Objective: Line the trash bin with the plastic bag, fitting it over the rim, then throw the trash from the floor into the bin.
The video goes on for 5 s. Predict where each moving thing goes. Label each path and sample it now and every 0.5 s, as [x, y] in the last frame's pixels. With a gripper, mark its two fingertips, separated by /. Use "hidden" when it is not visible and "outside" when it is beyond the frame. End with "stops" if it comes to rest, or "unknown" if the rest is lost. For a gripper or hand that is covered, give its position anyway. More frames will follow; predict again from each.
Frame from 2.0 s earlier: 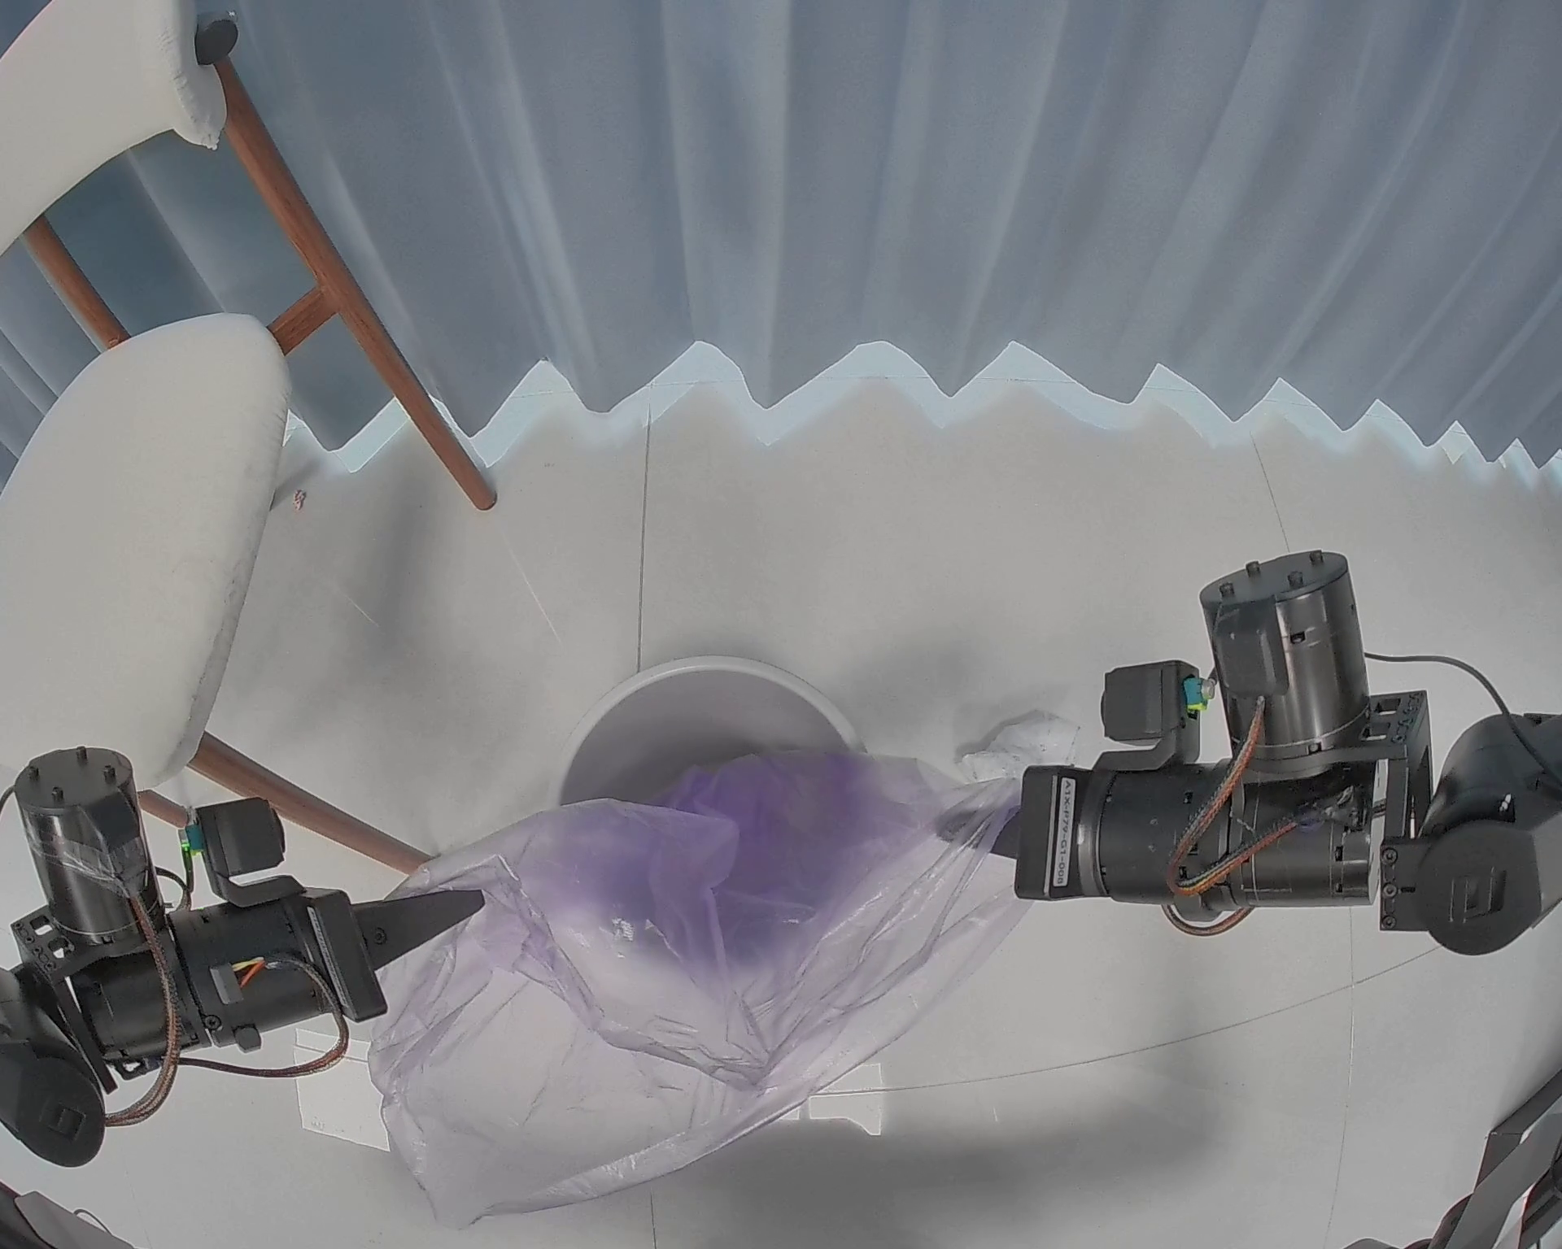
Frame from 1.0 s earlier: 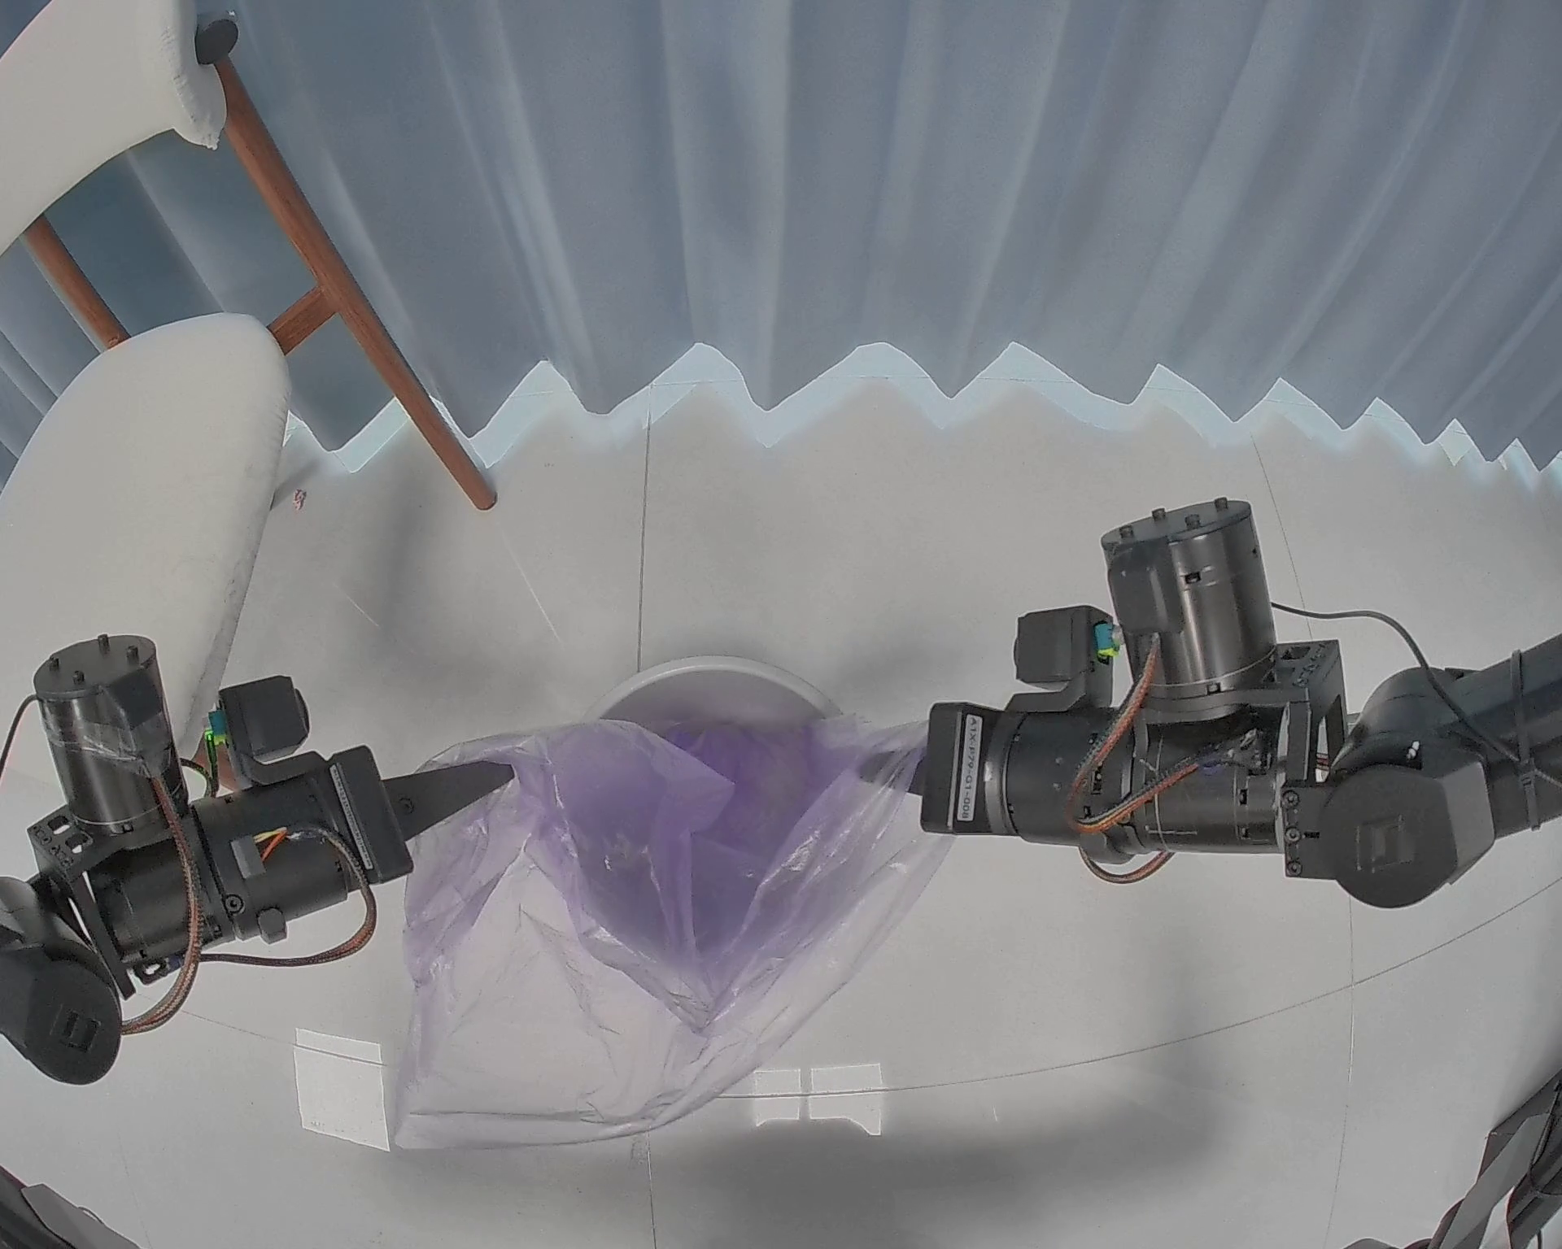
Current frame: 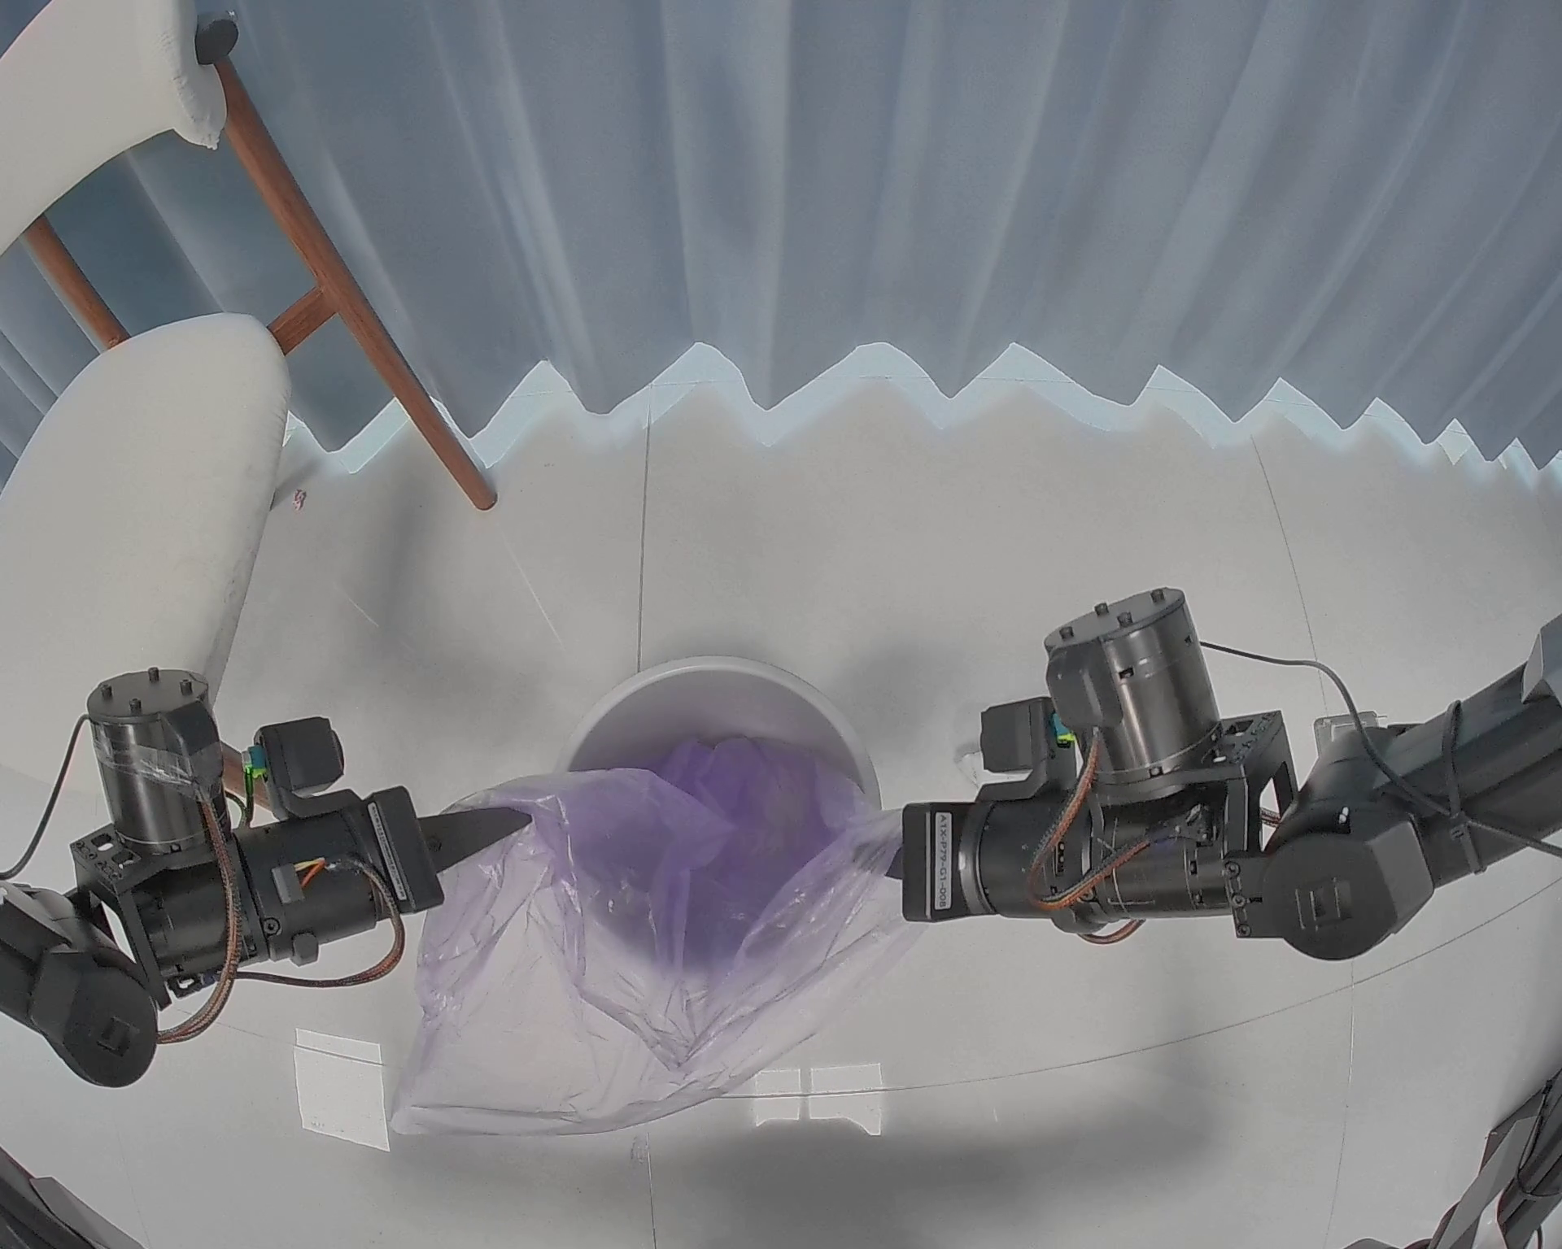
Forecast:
purple plastic bag: [637, 925] [644, 934] [649, 917] [648, 837] [647, 756] [655, 745] [662, 734] [668, 723] [679, 694] [689, 663] [698, 676]
robot's left gripper: [520, 814]/[524, 813] [532, 807]/[536, 806] [533, 794]/[537, 792] [515, 734]/[518, 730] [508, 661]/[511, 657] [520, 630]/[523, 626] [521, 628]/[524, 624] [512, 624]/[515, 619] [497, 642]/[500, 637] [496, 583]/[499, 578] [520, 658]/[524, 656]
robot's right gripper: [863, 860]/[870, 859] [856, 852]/[863, 851] [838, 808]/[845, 808] [841, 720]/[847, 721] [862, 603]/[868, 605] [890, 587]/[896, 590] [833, 634]/[945, 675] [869, 637]/[984, 689] [928, 651]/[933, 654] [934, 536]/[939, 539] [932, 617]/[937, 618]

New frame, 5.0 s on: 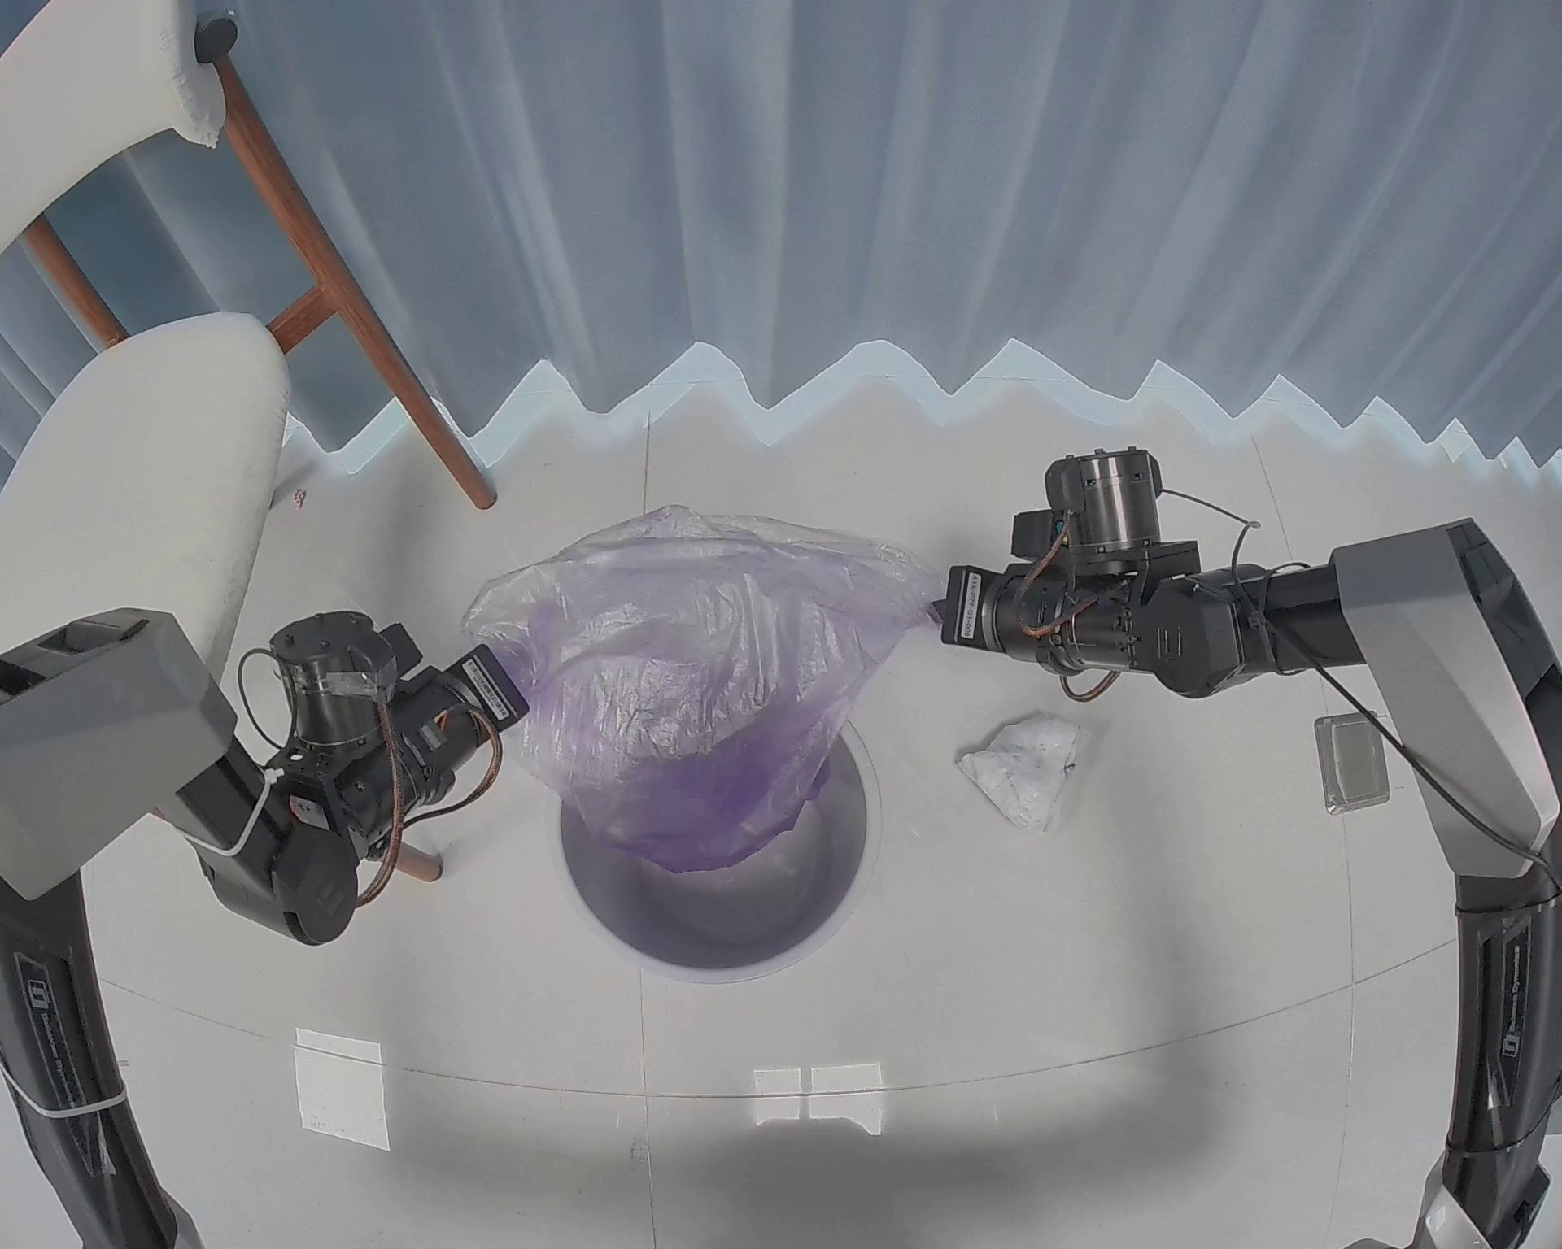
purple plastic bag: [698, 676] [703, 720] [707, 736] [715, 728] [709, 731] [703, 733] [707, 740] [718, 750] [728, 747] [735, 725] [742, 702]
robot's left gripper: [520, 658]/[524, 656] [518, 763]/[523, 762] [512, 726]/[517, 726] [526, 693]/[531, 692] [521, 682]/[526, 682] [527, 682]/[532, 681] [492, 691]/[551, 687] [482, 681]/[569, 667] [567, 655]/[652, 703] [594, 707]/[630, 723] [584, 687]/[588, 686]
robot's right gripper: [932, 617]/[937, 618] [948, 666]/[953, 667] [966, 644]/[977, 648] [850, 664]/[934, 785] [764, 701]/[859, 813] [794, 771]/[816, 795] [804, 780]/[810, 785] [828, 823]/[835, 824] [828, 885]/[835, 884] [844, 887]/[851, 886] [932, 771]/[938, 771]

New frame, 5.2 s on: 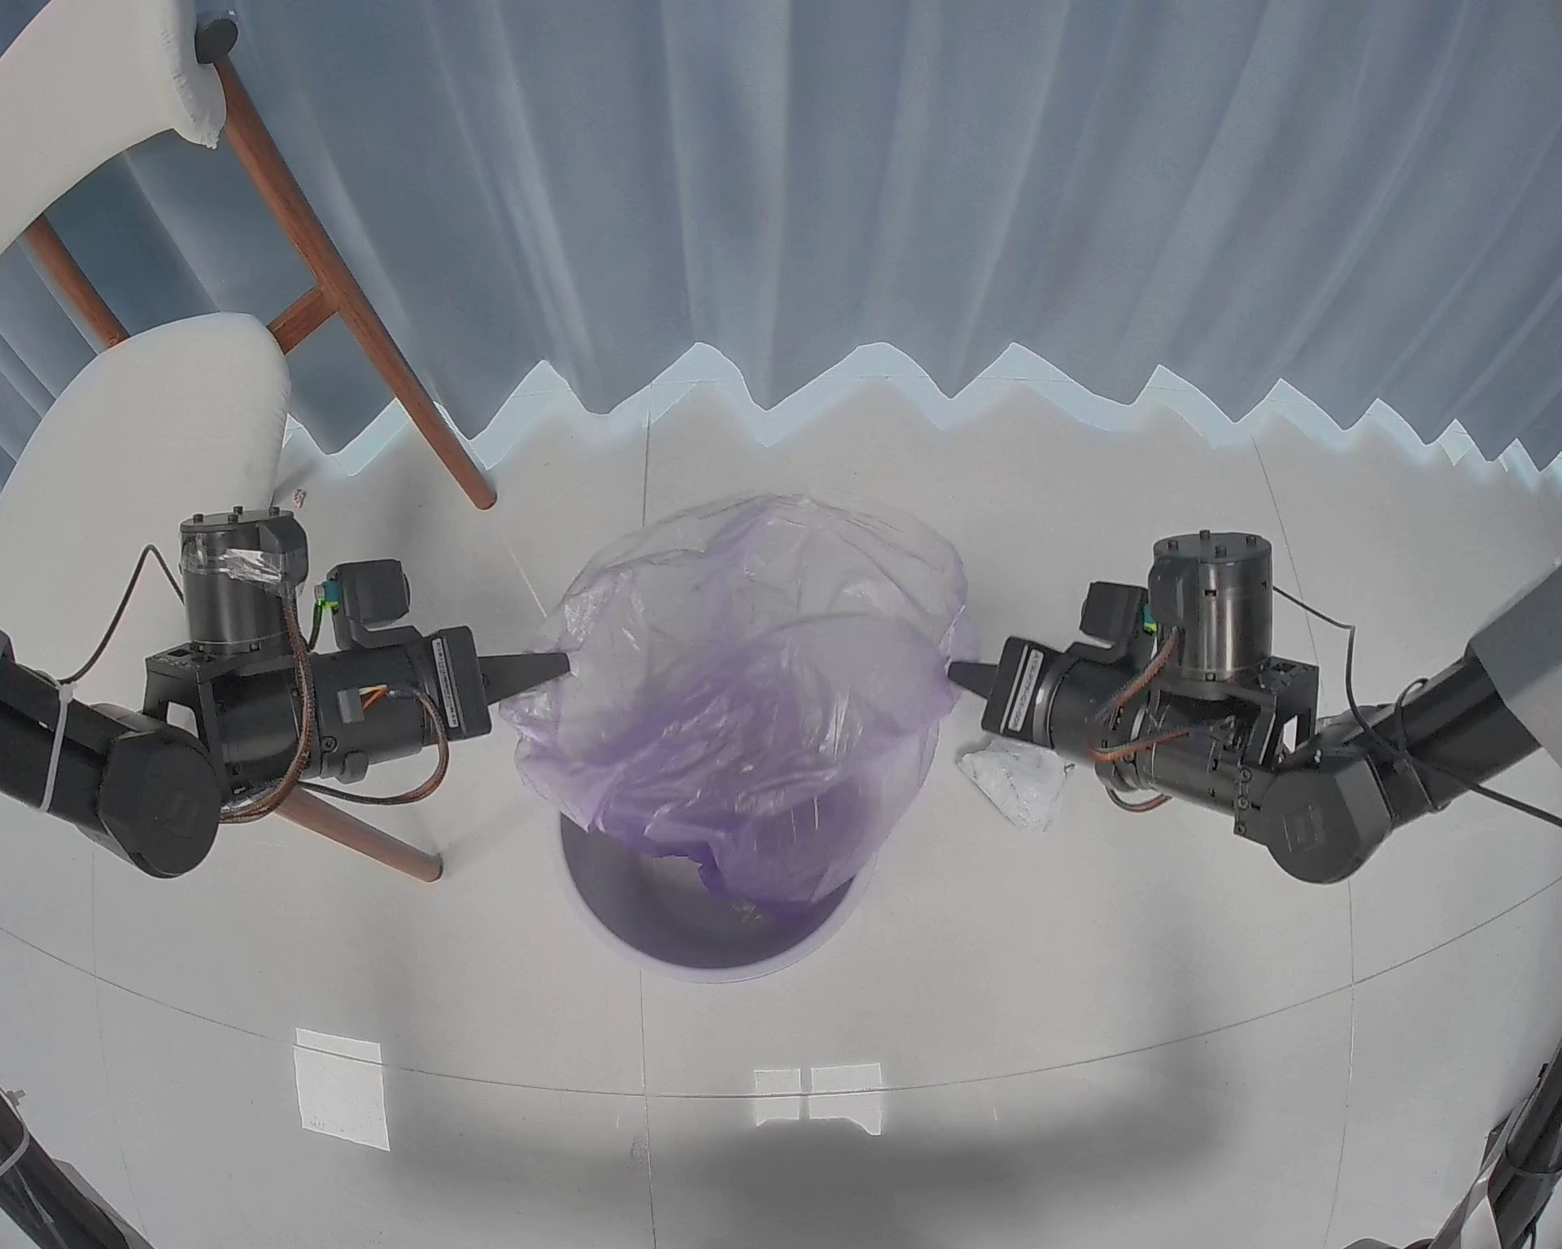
purple plastic bag: [744, 693] [737, 707] [737, 803] [731, 813] [724, 823] [720, 829] [720, 829] [718, 829] [715, 829] [725, 848] [730, 863]
robot's left gripper: [559, 665]/[563, 664] [527, 704]/[532, 702] [522, 865]/[526, 864] [513, 923]/[518, 923] [450, 948]/[525, 954] [374, 855]/[429, 820] [237, 870]/[273, 832] [127, 890]/[154, 876] [97, 835]/[112, 818] [231, 905]/[286, 920] [379, 1028]/[473, 1073]
robot's right gripper: [957, 678]/[963, 680] [947, 674]/[953, 676] [975, 792]/[980, 793] [990, 869]/[995, 870] [976, 875]/[1052, 893] [955, 872]/[1011, 951] [776, 785]/[838, 923] [706, 798]/[769, 934] [753, 884]/[759, 893] [770, 1047]/[777, 1051] [847, 1135]/[855, 1134]

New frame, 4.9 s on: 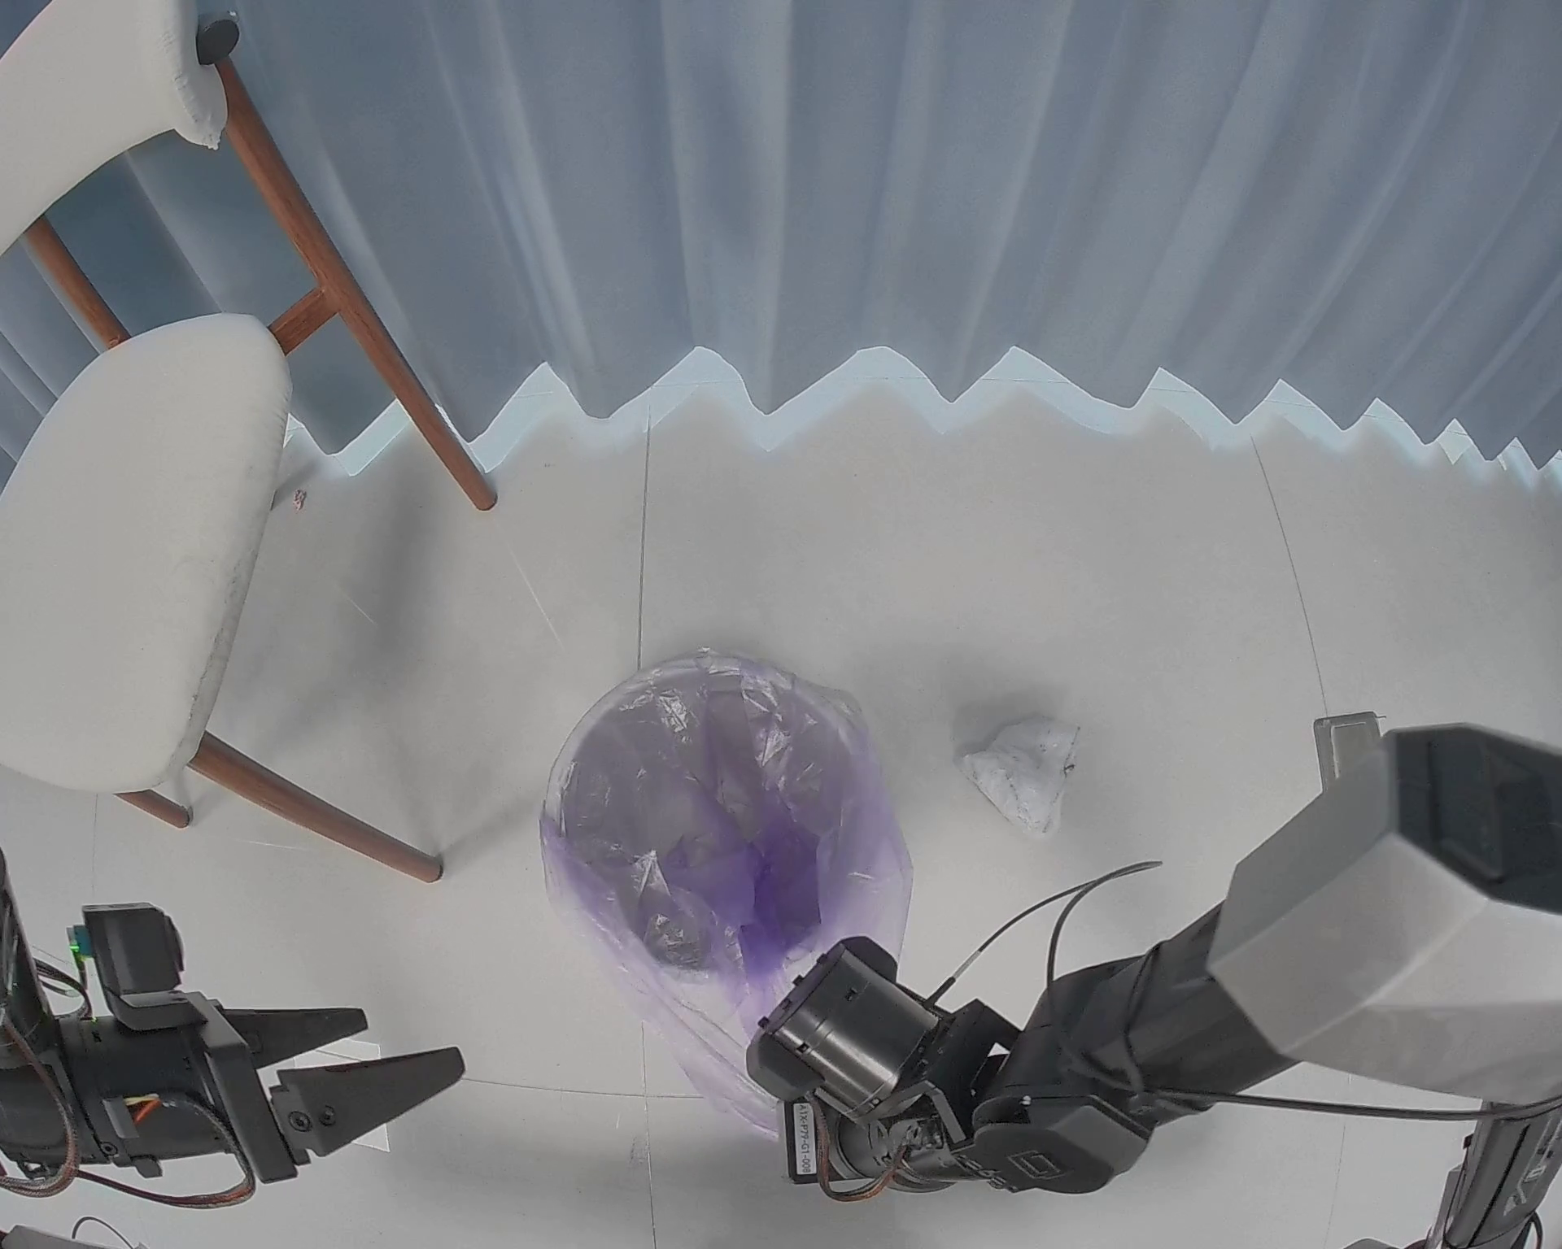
robot's left gripper: [361, 1016]/[450, 1061] [405, 1047]/[507, 1089] [465, 1030]/[584, 1047] [505, 1012]/[633, 1015] [574, 997]/[592, 997] [534, 1053]/[540, 1053] [553, 1055]/[559, 1055] [540, 1000]/[546, 1000] [515, 994]/[604, 992] [414, 1004]/[525, 1006] [244, 905]/[336, 893]
robot's right gripper: [826, 1136]/[834, 1135] [758, 1105]/[892, 1113] [834, 889]/[968, 933] [817, 859]/[951, 880] [907, 870]/[938, 875] [969, 868]/[975, 870] [918, 883]/[923, 884] [909, 862]/[915, 863] [892, 853]/[959, 881] [975, 925]/[1072, 969] [974, 881]/[1050, 974]

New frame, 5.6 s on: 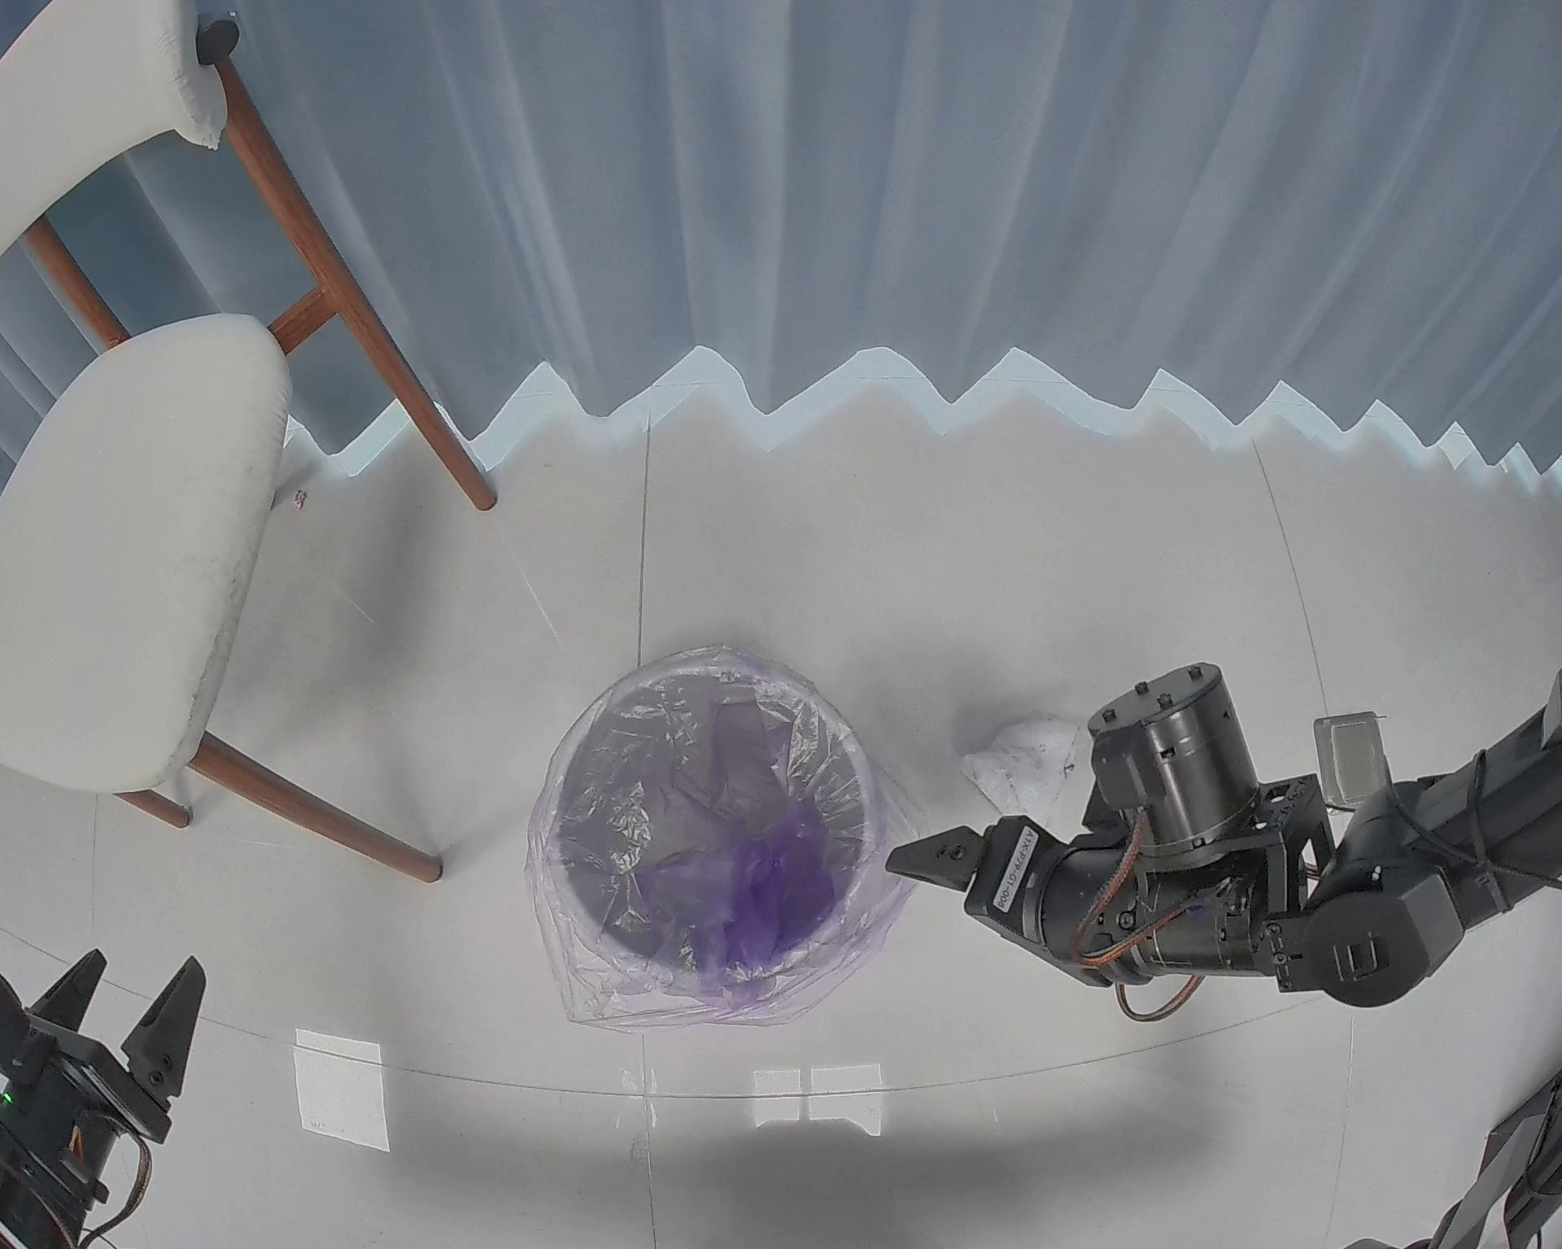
purple plastic bag: [718, 844] [718, 844] [716, 844] [730, 865] [769, 884] [819, 894] [862, 908] [844, 927] stops
gray trash bin: [718, 827] [718, 827] [715, 827] [730, 850] [761, 870] [794, 877] [823, 888] [808, 908] stops
robot's left gripper: [102, 954]/[195, 966] [77, 941]/[173, 969] [45, 890]/[138, 919] [25, 850]/[114, 872] [122, 778]/[193, 773] [380, 891]/[434, 863] [515, 798]/[530, 663] [619, 795]/[655, 658] [643, 746]/[676, 583] [665, 728]/[698, 554] [689, 682]/[691, 674]
robot's right gripper: [900, 870]/[1011, 936] [852, 861]/[973, 921] [775, 877]/[889, 929] [825, 892]/[840, 899] [910, 843]/[925, 845] [1002, 888]/[1013, 890] [1016, 903]/[1026, 905] [1003, 922]/[1013, 922] stops

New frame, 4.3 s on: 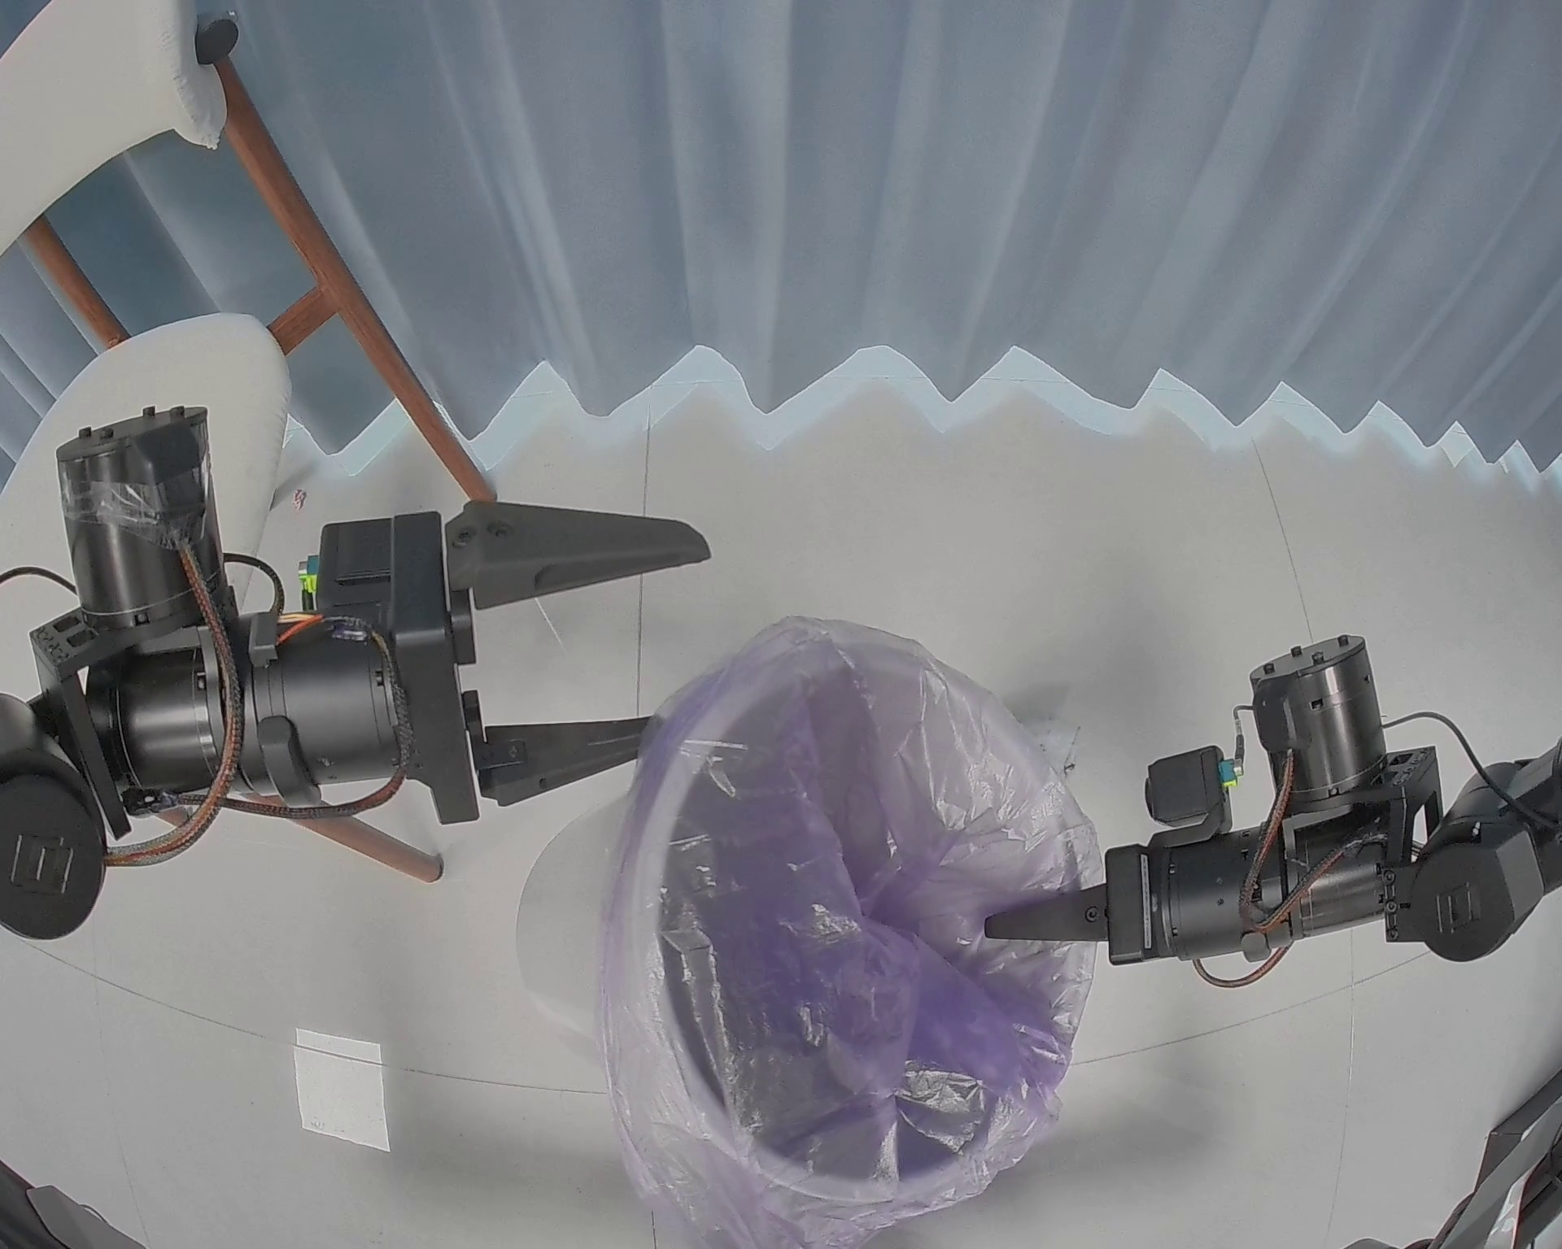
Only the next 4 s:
robot's left gripper: [663, 724]/[694, 548] [687, 682]/[691, 661] [668, 725]/[670, 717] [594, 793]/[596, 788] [577, 776]/[579, 771] [564, 741]/[570, 583] [646, 723]/[663, 559] [678, 649]/[680, 627] [638, 711]/[639, 704]
robot's right gripper: [996, 932]/[1006, 932] [995, 931]/[1006, 931] [997, 920]/[1007, 921] [1008, 875]/[1015, 878] stops

